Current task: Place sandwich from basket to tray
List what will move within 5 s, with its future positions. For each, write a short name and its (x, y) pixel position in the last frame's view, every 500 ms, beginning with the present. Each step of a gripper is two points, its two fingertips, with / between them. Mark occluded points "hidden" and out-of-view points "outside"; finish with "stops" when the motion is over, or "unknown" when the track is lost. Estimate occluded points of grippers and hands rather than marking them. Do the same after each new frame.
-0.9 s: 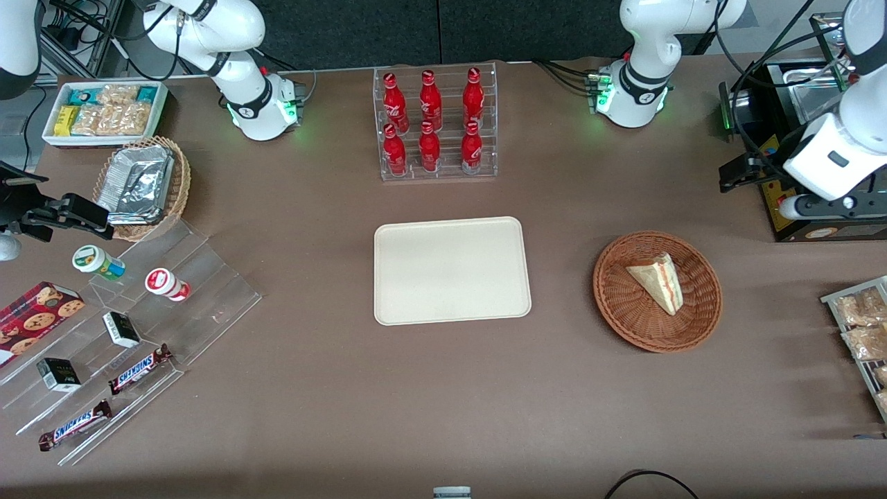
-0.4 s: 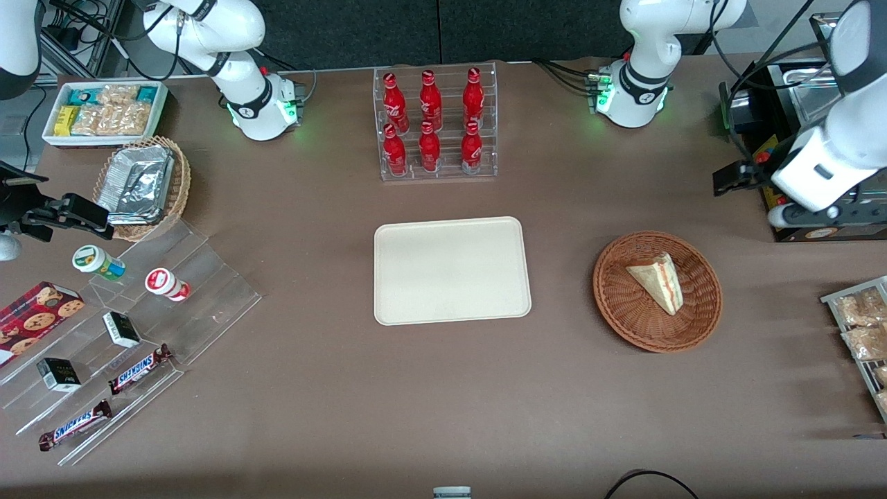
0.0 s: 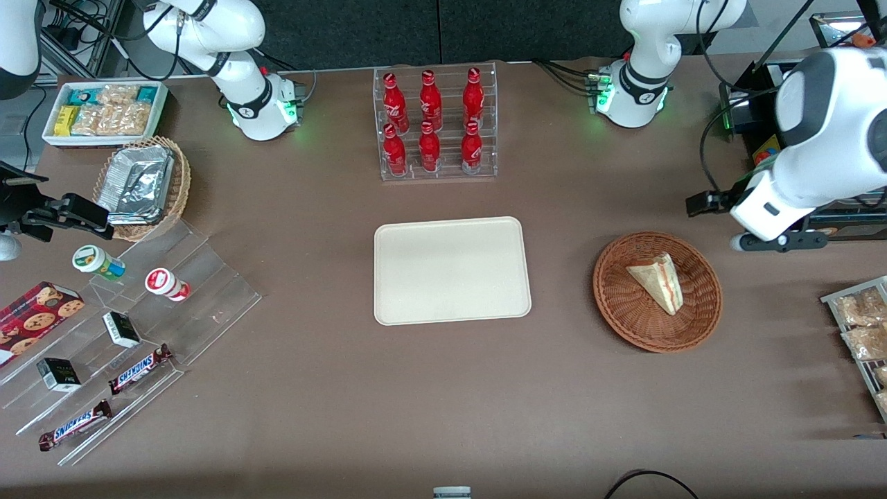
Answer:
triangular sandwich: (658, 281) (658, 281) (658, 281) (658, 281) (659, 281) (658, 280) (631, 280) (583, 279) (514, 278) (472, 275) (459, 271)
gripper: (692, 212)/(740, 209) (672, 239)/(713, 229) (670, 266)/(701, 245) (658, 275)/(686, 253) (649, 276)/(669, 260) (652, 270)/(661, 263) (643, 268)/(649, 264) (577, 258)/(584, 255) (508, 258)/(516, 257) (466, 254)/(473, 253) (456, 254)/(463, 253)

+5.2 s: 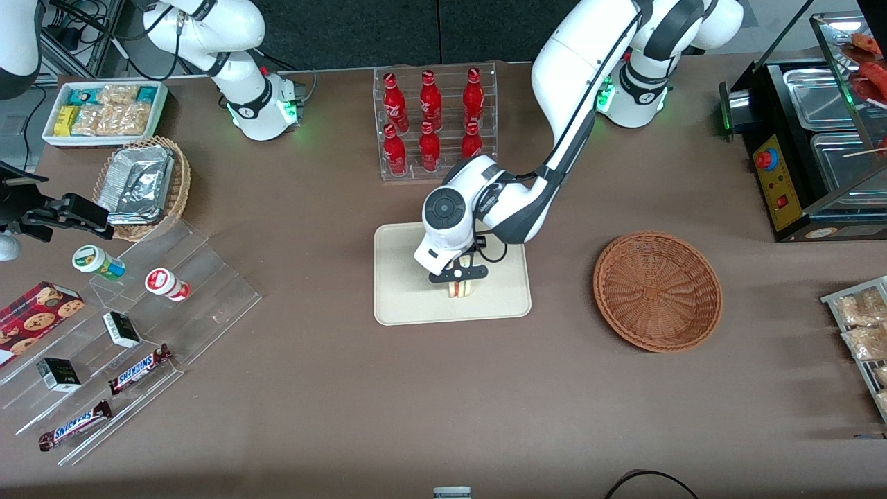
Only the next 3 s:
gripper: (456, 254)/(462, 254) (445, 256)/(469, 253) (436, 262)/(472, 257) (474, 274)/(515, 269) (556, 289)/(601, 285) (623, 283)/(670, 281) (679, 249)/(729, 249)

